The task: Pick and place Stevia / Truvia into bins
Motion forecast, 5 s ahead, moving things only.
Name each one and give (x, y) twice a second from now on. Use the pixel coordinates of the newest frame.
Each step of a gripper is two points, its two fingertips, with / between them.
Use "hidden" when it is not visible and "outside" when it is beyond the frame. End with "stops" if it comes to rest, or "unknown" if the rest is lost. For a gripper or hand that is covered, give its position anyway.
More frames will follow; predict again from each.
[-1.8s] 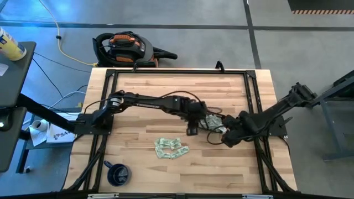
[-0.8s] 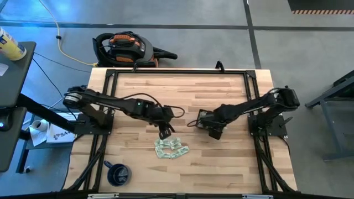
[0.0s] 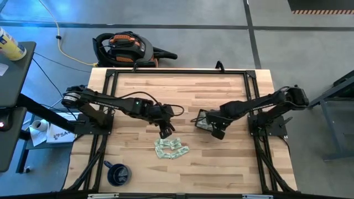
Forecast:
green sweetener packet: (175, 142) (175, 142) (175, 142) (175, 142) (175, 142) (175, 142) hidden (175, 142) (183, 135) (206, 118) (210, 121)
robot's left gripper: (170, 121)/(172, 126) (169, 127)/(170, 132) (171, 126)/(172, 131) (171, 126)/(172, 131) (171, 126)/(172, 131) (167, 129)/(168, 134) (177, 133)/(180, 141) (178, 134)/(179, 137) (189, 133)/(189, 133) (211, 110)/(211, 110) (205, 116)/(207, 120)
robot's right gripper: (219, 126)/(219, 125) (215, 119)/(215, 118) (228, 132)/(228, 130) (223, 131)/(223, 130) (215, 122)/(215, 120) (212, 123)/(213, 121) (214, 130)/(218, 122) (216, 133)/(221, 124) (218, 130)/(223, 123) (226, 125)/(230, 120) (227, 125)/(231, 120)

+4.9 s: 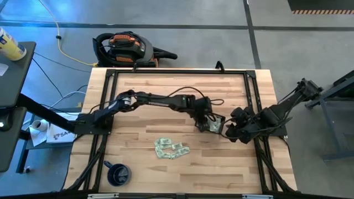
green sweetener packet: (177, 146) (177, 146) (177, 146) (183, 142) (204, 128) (212, 122) stops
green sweetener packet: (165, 142) (165, 142) (165, 142) (165, 142) (165, 142) (165, 142) hidden (168, 139) (206, 118) stops
robot's left gripper: (207, 119)/(208, 122) (180, 129)/(180, 136) (179, 142)/(178, 148) (184, 132)/(184, 133) (210, 115)/(210, 117) (187, 118)/(187, 127) (167, 137)/(167, 145) (173, 137)/(173, 137) (207, 117)/(207, 117) (188, 123)/(188, 131) (159, 134)/(161, 140)
robot's right gripper: (227, 125)/(231, 120) (226, 128)/(230, 122) (224, 132)/(228, 125) (223, 130)/(228, 124) (228, 128)/(232, 122) (226, 130)/(230, 125) (220, 132)/(223, 126) (220, 133)/(223, 127) (223, 133)/(226, 128) (221, 141)/(224, 135) (193, 153)/(192, 145)

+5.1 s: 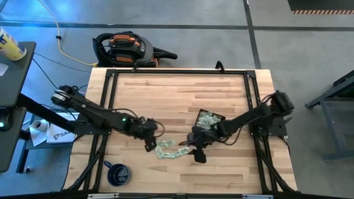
green sweetener packet: (160, 143) (160, 143) (160, 143) hidden hidden hidden (188, 132) (210, 124) hidden hidden hidden
green sweetener packet: (184, 150) hidden hidden hidden (206, 123) stops
robot's left gripper: (155, 133)/(157, 139) (149, 132)/(152, 138) (150, 131)/(152, 137) (152, 130)/(154, 135) (159, 137)/(161, 145) (164, 131)/(164, 133) (200, 117)/(200, 118) (200, 118)/(201, 124) (164, 138)/(165, 144) (158, 149)/(155, 156) (159, 149)/(156, 154)
robot's right gripper: (189, 155)/(188, 148) (186, 154)/(185, 148) (183, 143)/(183, 142) (217, 119)/(217, 119) (213, 125)/(217, 119) (216, 123)/(221, 117) (229, 120)/(233, 116) (230, 125)/(233, 120) (212, 135)/(214, 127) (203, 135)/(205, 129) (202, 135)/(204, 128)

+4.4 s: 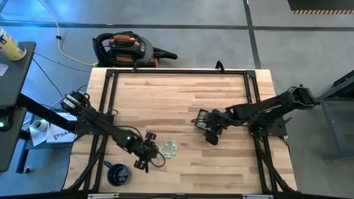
green sweetener packet: (159, 152) hidden (165, 147) (193, 127) (209, 123) hidden hidden hidden (209, 123) stops
green sweetener packet: (165, 156) (165, 156) (165, 156) (165, 156) (165, 156) (165, 156) (166, 154) (166, 151) (167, 148) (199, 128) (211, 123)
robot's left gripper: (155, 151)/(153, 157) (160, 149)/(156, 155) (156, 141)/(156, 142) (201, 120)/(201, 120) (195, 116)/(195, 123) (168, 133)/(169, 138) (158, 152)/(158, 160) (165, 151)/(165, 159) (165, 145)/(165, 146) (206, 115)/(206, 116) (203, 115)/(203, 119)
robot's right gripper: (203, 135)/(205, 129) (202, 135)/(205, 129) (202, 127)/(205, 120) (228, 119)/(233, 112) (226, 129)/(230, 122) (204, 139)/(204, 131) (188, 141)/(188, 133) (196, 136)/(196, 128) (219, 116)/(223, 109) (228, 113)/(233, 105) (223, 126)/(227, 119)

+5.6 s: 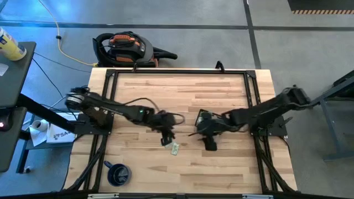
green sweetener packet: (170, 144) (170, 144) (170, 144) hidden hidden hidden hidden (178, 137) (190, 130) (206, 123) (209, 121)
green sweetener packet: (175, 149) hidden hidden hidden hidden (212, 123) stops
robot's left gripper: (174, 128)/(175, 134) (156, 129)/(159, 134) (149, 125)/(151, 131) (159, 129)/(160, 135) (168, 137)/(168, 142) (170, 137)/(171, 143) (186, 126)/(186, 126) (188, 118)/(189, 122) (174, 128)/(180, 136) (183, 127)/(183, 128) (212, 114)/(212, 114)
robot's right gripper: (198, 140)/(197, 132) (179, 152)/(176, 144) (179, 153)/(176, 147) (186, 133)/(186, 132) (210, 124)/(210, 123) (215, 121)/(219, 112) (227, 116)/(234, 108) (233, 120)/(239, 112) (231, 124)/(237, 116) stops

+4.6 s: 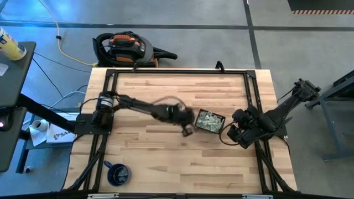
robot's left gripper: (188, 122)/(188, 123) (211, 119)/(211, 119) (212, 110)/(213, 116) (190, 100)/(192, 108) (195, 126)/(192, 131) (151, 110)/(149, 115) (138, 116)/(138, 121) (139, 117)/(138, 121) (141, 115)/(140, 119) (143, 121)/(142, 125) (143, 120)/(142, 125)
robot's right gripper: (230, 123)/(236, 116) (229, 123)/(236, 116) (229, 124)/(235, 116) (245, 92)/(248, 87) (225, 118)/(225, 112) (238, 107)/(238, 100) (230, 123)/(230, 117) (234, 136)/(233, 129) (233, 134)/(233, 128) (233, 134)/(233, 127) (234, 138)/(231, 129)

